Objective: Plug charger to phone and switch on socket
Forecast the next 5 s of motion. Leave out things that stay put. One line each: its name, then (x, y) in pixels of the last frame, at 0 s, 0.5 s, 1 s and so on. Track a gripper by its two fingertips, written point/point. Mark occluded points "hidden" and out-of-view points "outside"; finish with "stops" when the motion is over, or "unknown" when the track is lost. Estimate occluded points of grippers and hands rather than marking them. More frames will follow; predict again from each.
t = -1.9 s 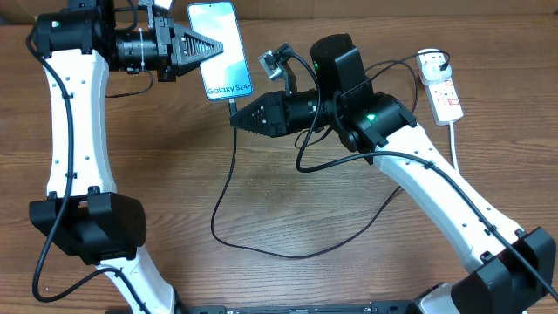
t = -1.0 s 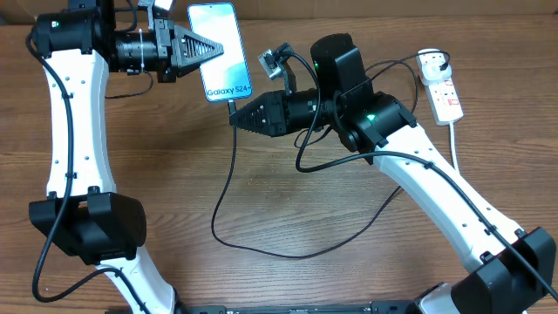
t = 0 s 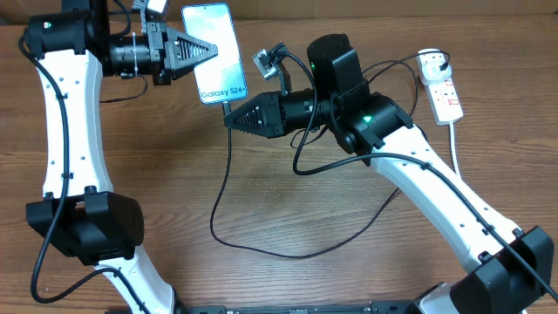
Galaxy smartphone: (214, 53) (215, 53) (217, 47) (210, 44) (226, 57) (260, 74) (274, 85) (276, 93) (282, 96) stops
black charging cable plug: (227, 109) (229, 107) (232, 99) (229, 94) (239, 104) (265, 118) (277, 125) (279, 131) (284, 134) stops
robot's left gripper: (217, 53)/(217, 53) (219, 55)/(219, 55) (216, 40)/(216, 40) (210, 41)/(210, 41) (225, 58)/(225, 58) (262, 76)/(262, 76) (275, 85)/(275, 84) (277, 93)/(277, 93) (283, 96)/(283, 96) (282, 98)/(282, 98) (279, 100)/(279, 100)
robot's right gripper: (230, 119)/(230, 119) (233, 110)/(235, 110) (232, 107)/(249, 106) (260, 98)/(297, 105) (311, 83)/(347, 99) (331, 81)/(365, 100) (333, 82)/(369, 101) stops

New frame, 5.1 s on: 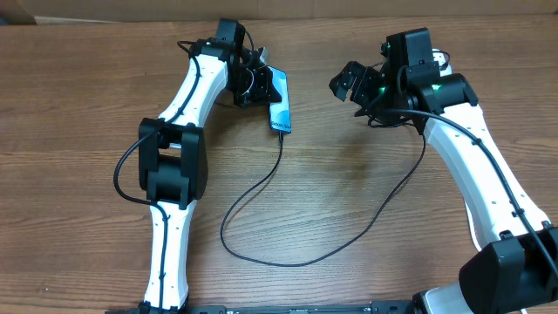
Galaxy smartphone: (279, 99) (277, 101) (275, 102) (272, 103) (269, 103) (267, 104) (264, 104) (261, 104) stops
black charging cable plug: (281, 137) (279, 137) (276, 137) (272, 137) (269, 138) (266, 138) (263, 138) (261, 137) stops
robot's left gripper: (279, 100)/(279, 100) (275, 100)/(277, 100) (272, 100)/(274, 100) (269, 101)/(273, 99) (264, 102)/(270, 101) (258, 103)/(265, 101) (255, 102)/(264, 101) (252, 102)/(261, 100) (246, 101)/(257, 100) stops

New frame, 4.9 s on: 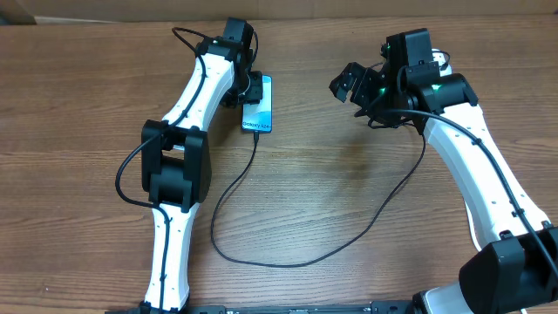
robot's left gripper: (244, 101)/(255, 100) (240, 103)/(251, 102) (248, 98)/(251, 97) (227, 54)/(250, 50) (182, 35)/(226, 23) (168, 42)/(218, 34) (173, 92)/(221, 82) (205, 98)/(252, 94) (198, 108)/(246, 106) (184, 112)/(235, 110) (184, 112)/(234, 109)
robot's right gripper: (334, 87)/(370, 106) (334, 87)/(370, 106) (335, 86)/(370, 105) (335, 85)/(371, 105) (336, 86)/(371, 106) (336, 88)/(372, 107) (335, 82)/(371, 101) (337, 94)/(374, 111) (353, 91)/(389, 110) (409, 82)/(441, 110) (475, 33)/(510, 64)

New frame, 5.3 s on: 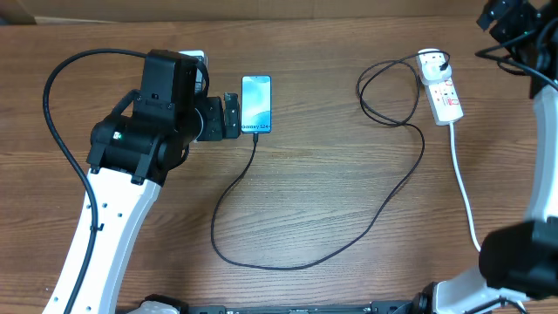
robot's right gripper: (490, 7)/(526, 38) (488, 38)/(524, 66) (475, 60)/(511, 82) (465, 71)/(500, 92) (458, 78)/(492, 98) (455, 83)/(489, 102) (452, 81)/(485, 101) (452, 81)/(484, 102) stops

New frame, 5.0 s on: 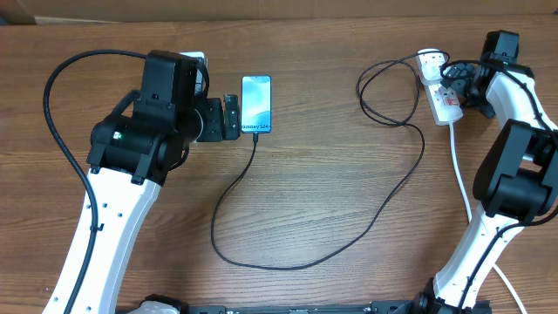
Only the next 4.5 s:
robot's right gripper: (450, 82)/(481, 104) (449, 82)/(480, 104) (449, 82)/(480, 104) (444, 82)/(474, 104) (442, 84)/(472, 105) (463, 60)/(491, 86) (464, 70)/(490, 97) (448, 78)/(475, 104) (446, 81)/(473, 106) (444, 82)/(472, 108)

